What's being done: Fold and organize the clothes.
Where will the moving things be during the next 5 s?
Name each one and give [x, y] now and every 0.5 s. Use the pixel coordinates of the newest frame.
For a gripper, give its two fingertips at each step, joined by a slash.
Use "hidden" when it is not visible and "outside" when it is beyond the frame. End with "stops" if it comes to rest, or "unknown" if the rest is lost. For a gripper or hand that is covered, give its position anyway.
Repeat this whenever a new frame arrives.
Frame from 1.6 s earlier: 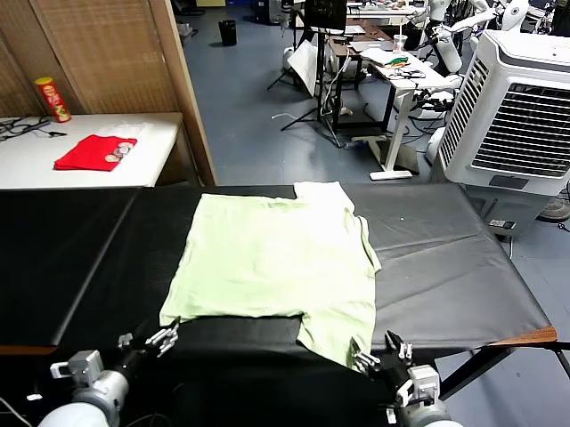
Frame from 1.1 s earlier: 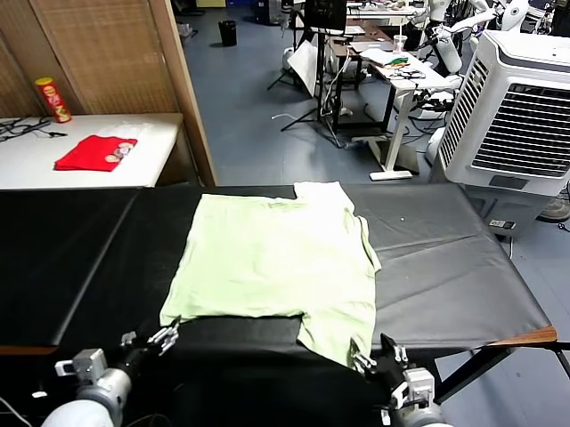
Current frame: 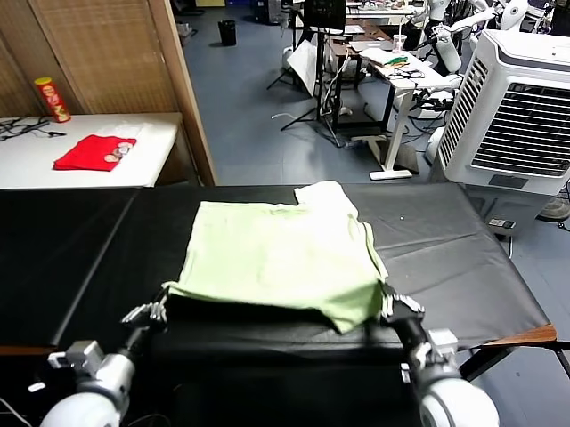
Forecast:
light green shirt: [285, 253] [285, 247] [285, 243] [285, 243] [285, 250] [284, 267] [282, 283] stops
robot's left gripper: [168, 284]/[171, 283] [176, 260]/[179, 260] [167, 268]/[196, 268] [176, 286]/[204, 285] [181, 292]/[184, 292] [180, 319]/[183, 319] [155, 336]/[184, 337] [157, 263]/[191, 263] [178, 231]/[206, 229] [183, 237]/[209, 235] [198, 234]/[200, 234]
robot's right gripper: [380, 262]/[378, 262] [371, 244]/[368, 244] [385, 262]/[355, 267] [375, 278]/[362, 281] [378, 279]/[376, 280] [382, 323]/[379, 324] [403, 322]/[369, 331] [396, 228]/[364, 234] [367, 208]/[340, 212] [353, 213]/[329, 216] [339, 211]/[336, 212]

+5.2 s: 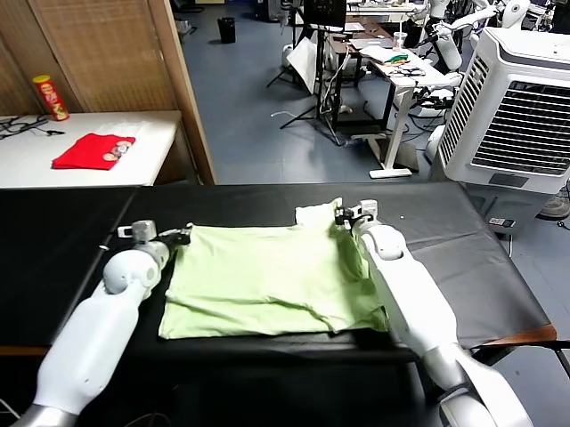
light green shirt: [280, 278] [279, 284] [278, 291] [278, 294] [278, 295] [278, 295] [274, 291] [273, 290] [272, 290] [257, 290] [245, 290]
robot's left gripper: [192, 228]/[195, 228] [179, 233]/[181, 233] [171, 270]/[174, 270] [170, 291]/[173, 292] [153, 285]/[186, 289] [165, 279]/[194, 278] [178, 276]/[181, 276] [168, 269]/[184, 269] [164, 289]/[195, 286] [181, 295]/[184, 295] [134, 281]/[138, 281]
robot's right gripper: [339, 203]/[337, 204] [358, 223]/[355, 224] [362, 251]/[359, 252] [359, 265]/[355, 266] [379, 244]/[349, 251] [368, 242]/[344, 247] [360, 243]/[356, 244] [367, 246]/[352, 248] [377, 252]/[346, 258] [375, 253]/[344, 259] [383, 251]/[350, 257]

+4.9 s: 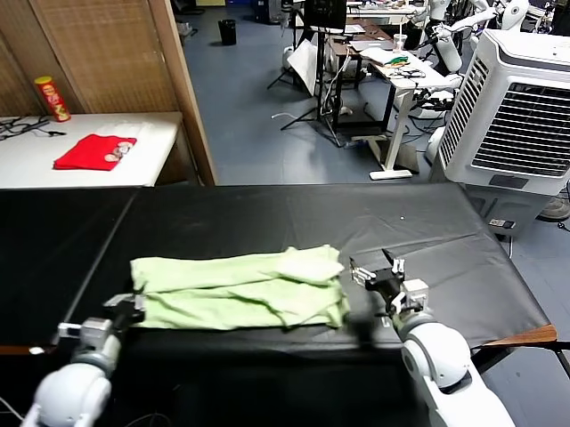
light green shirt: [243, 290] [251, 288] [259, 286] [262, 286] [262, 286] [263, 286] [253, 286] [237, 285] [202, 281] [136, 267] [162, 270]
robot's left gripper: [151, 283]/[155, 284] [156, 270]/[160, 271] [253, 264]/[256, 264] [289, 263]/[292, 262] [278, 261]/[305, 256] [212, 272]/[243, 268] [207, 283]/[235, 274] [220, 281]/[234, 276] [173, 270]/[176, 269] [89, 229]/[94, 230] [207, 260]/[212, 261]
robot's right gripper: [382, 251]/[349, 257] [387, 257]/[354, 262] [401, 266]/[367, 270] [398, 265]/[364, 269] [361, 257]/[329, 265] [332, 254]/[303, 269] [348, 246]/[317, 258] [349, 246]/[317, 257] [358, 249]/[325, 260] [357, 250]/[324, 260] [361, 259]/[328, 268]

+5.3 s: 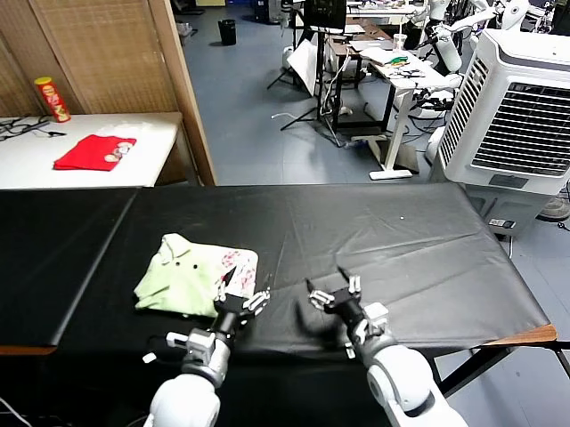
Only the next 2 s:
light green shirt: [197, 279] [197, 279] [198, 277] [224, 270] [224, 270]
robot's left gripper: [241, 269]/[269, 275] [204, 263]/[242, 269] [186, 276]/[225, 280] [181, 283]/[220, 285] [165, 297]/[204, 297]
robot's right gripper: [341, 266]/[309, 276] [281, 270]/[254, 271] [249, 263]/[240, 262] [288, 244]/[278, 253] [367, 256]/[337, 276]

